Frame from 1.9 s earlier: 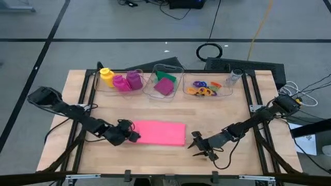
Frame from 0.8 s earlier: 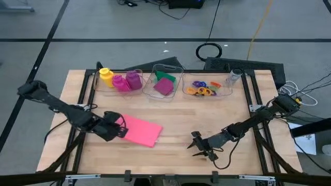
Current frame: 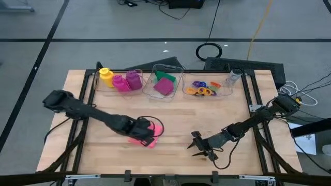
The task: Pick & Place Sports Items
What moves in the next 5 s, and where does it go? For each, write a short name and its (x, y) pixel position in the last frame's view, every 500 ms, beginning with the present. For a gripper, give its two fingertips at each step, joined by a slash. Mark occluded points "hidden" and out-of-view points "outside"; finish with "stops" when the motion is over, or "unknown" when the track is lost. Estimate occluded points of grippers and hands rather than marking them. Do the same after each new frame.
left gripper: (146, 136)/(147, 134) (151, 136)/(151, 134) (151, 136)/(152, 134) (150, 138)/(154, 132) (150, 140)/(154, 131) (147, 140)/(153, 130) (144, 136)/(149, 127) (142, 135)/(146, 127) (144, 138)/(148, 130) (146, 140)/(151, 132) (147, 140)/(152, 131)

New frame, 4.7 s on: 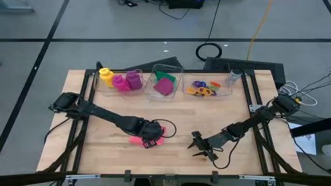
pink cloth: (147, 134) (148, 134) (148, 134) (148, 134) (148, 134) (148, 134) (148, 134) (156, 129) (164, 119) (165, 96) (163, 85)
left gripper: (147, 141)/(152, 132) (147, 139)/(152, 130) (145, 136)/(150, 127) (140, 132)/(144, 123) (141, 134)/(144, 126) (142, 133)/(144, 128) (143, 131)/(144, 130) (150, 126)/(150, 125) (156, 118)/(157, 116) (158, 93)/(158, 91) (157, 80)/(157, 79)
right gripper: (187, 148)/(192, 156) (187, 148)/(192, 156) (187, 148)/(192, 156) (187, 148)/(192, 156) (188, 148)/(192, 156) (188, 148)/(192, 156) (188, 148)/(192, 156) (187, 147)/(191, 155) (185, 146)/(189, 153) (181, 141)/(184, 148) (177, 132)/(179, 139)

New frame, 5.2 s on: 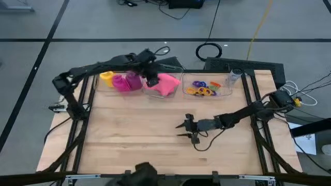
left gripper: (157, 79)/(157, 78) (156, 79)/(156, 75) (152, 77)/(154, 72) (140, 74)/(143, 67) (120, 76)/(119, 65) (122, 86)/(121, 76) (128, 97)/(128, 87) (131, 101)/(131, 91) (122, 99)/(122, 90) (114, 101)/(114, 91) (119, 99)/(118, 90)
right gripper: (175, 128)/(176, 135) (173, 123)/(174, 130) (172, 121)/(172, 128) (172, 121)/(173, 129) (172, 121)/(173, 129) (172, 119)/(172, 127) (188, 109)/(190, 118) (206, 105)/(207, 114) (216, 104)/(216, 113) stops

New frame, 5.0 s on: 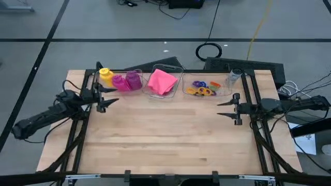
left gripper: (119, 99)/(118, 90) (119, 97)/(118, 90) (119, 95)/(118, 91) stops
right gripper: (217, 105)/(217, 113) (217, 104)/(216, 110) (217, 102)/(216, 107) stops

